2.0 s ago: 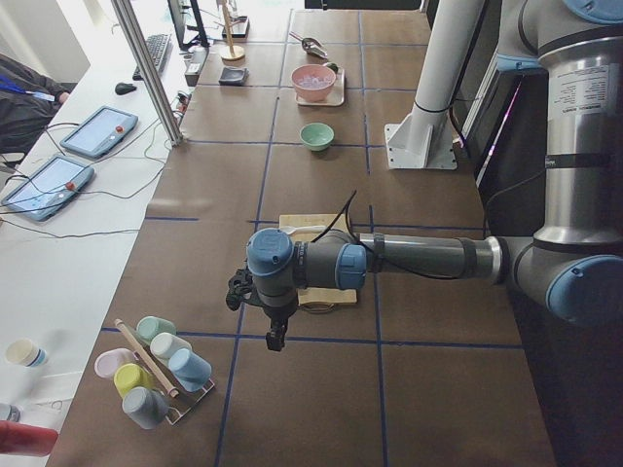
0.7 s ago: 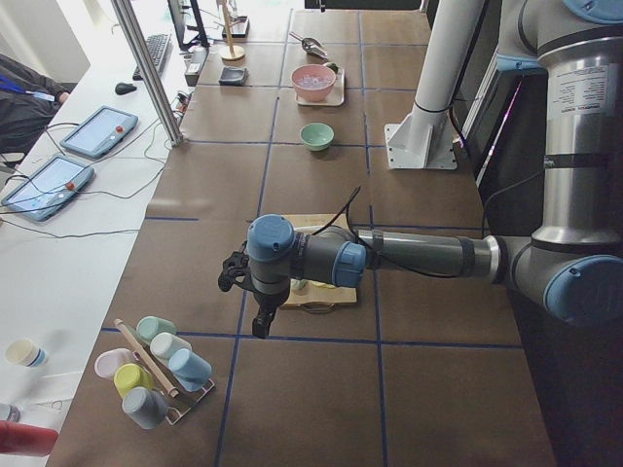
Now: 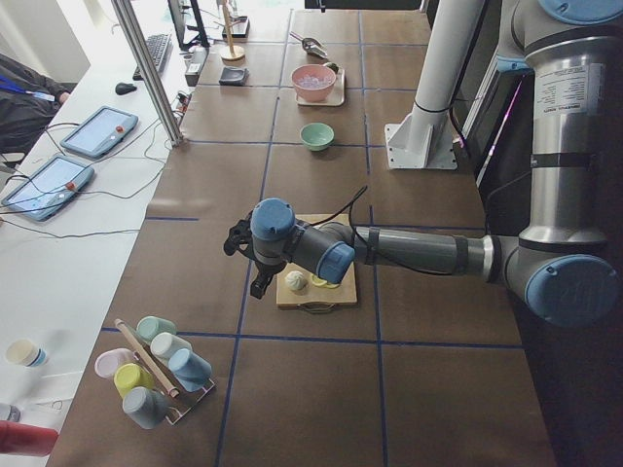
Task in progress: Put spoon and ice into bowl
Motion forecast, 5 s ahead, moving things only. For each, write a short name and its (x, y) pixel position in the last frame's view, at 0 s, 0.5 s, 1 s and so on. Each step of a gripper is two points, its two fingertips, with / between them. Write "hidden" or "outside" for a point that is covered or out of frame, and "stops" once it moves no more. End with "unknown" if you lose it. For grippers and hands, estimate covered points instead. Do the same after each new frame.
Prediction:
white plastic spoon: hidden hidden hidden (301, 230) (301, 230) (301, 229) (300, 227) (300, 224) (303, 201) (307, 169) (312, 143)
robot's left gripper: (262, 293)/(278, 265) (283, 270)/(293, 242) (295, 257)/(298, 232) (301, 243)/(301, 221) (306, 242)/(306, 221) (310, 240)/(311, 219) (312, 234)/(312, 224) (312, 231)/(312, 226) (304, 211)/(305, 207) (304, 174)/(307, 170) (320, 147)/(323, 144)

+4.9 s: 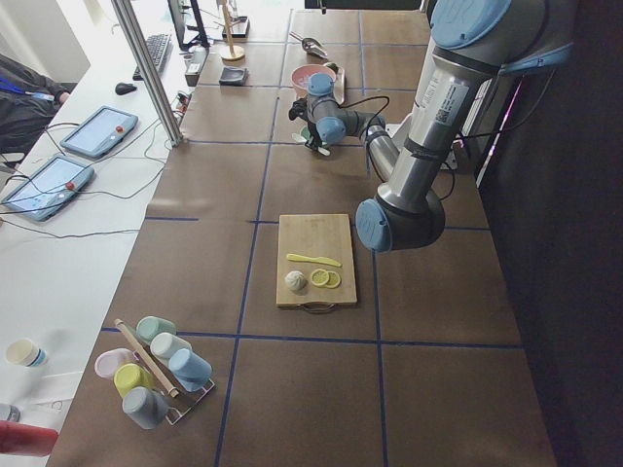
white plastic spoon: (311, 144) (319, 141) (325, 139) stops
robot's left gripper: (317, 151)/(320, 148) (327, 138)/(329, 134) (328, 142)/(336, 129) (321, 149)/(331, 132) (295, 175)/(308, 159) (273, 210)/(286, 191) (270, 263)/(281, 235) (292, 318)/(300, 285) (290, 323)/(299, 290) stops
robot's right gripper: (330, 18)/(327, 11) (330, 18)/(327, 11) (330, 18)/(327, 11) (329, 18)/(326, 11) (327, 19)/(324, 11) (322, 24)/(320, 17) (318, 33)/(316, 25) (318, 47)/(314, 39) (320, 71)/(317, 60) (319, 88)/(316, 78) (320, 90)/(317, 81)

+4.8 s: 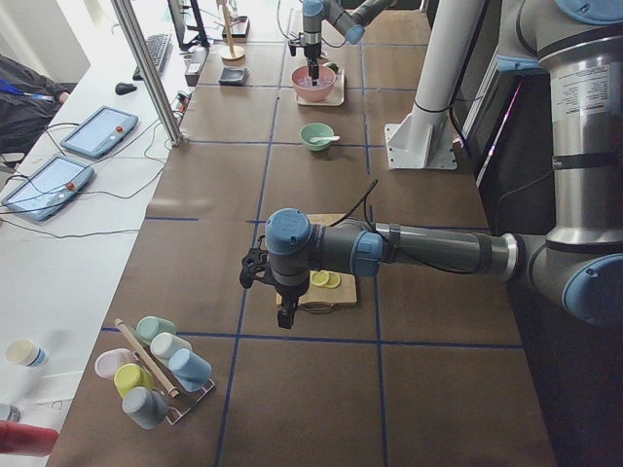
clear ice cube: (314, 83) (314, 82) (314, 84) (314, 90) (314, 96) (313, 111) (311, 128) (312, 134) stops
robot's right gripper: (319, 89)/(316, 80) (320, 89)/(318, 83) (320, 88)/(319, 85) (321, 87)/(320, 84) (318, 93)/(320, 90) (319, 117)/(321, 114) (316, 135)/(319, 132) (317, 138)/(320, 135) (315, 140)/(324, 130) (309, 134)/(318, 122) (292, 103)/(298, 92)

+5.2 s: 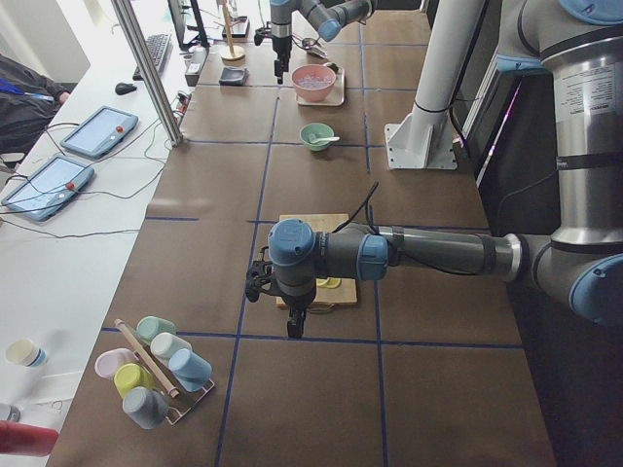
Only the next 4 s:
robot's left gripper: (299, 332)/(305, 297) (292, 335)/(298, 300) (286, 334)/(294, 299) stops
robot's right gripper: (285, 88)/(291, 76) (281, 46)/(283, 36) (302, 23)/(299, 13) (323, 9)/outside (330, 10)/(330, 0) stops

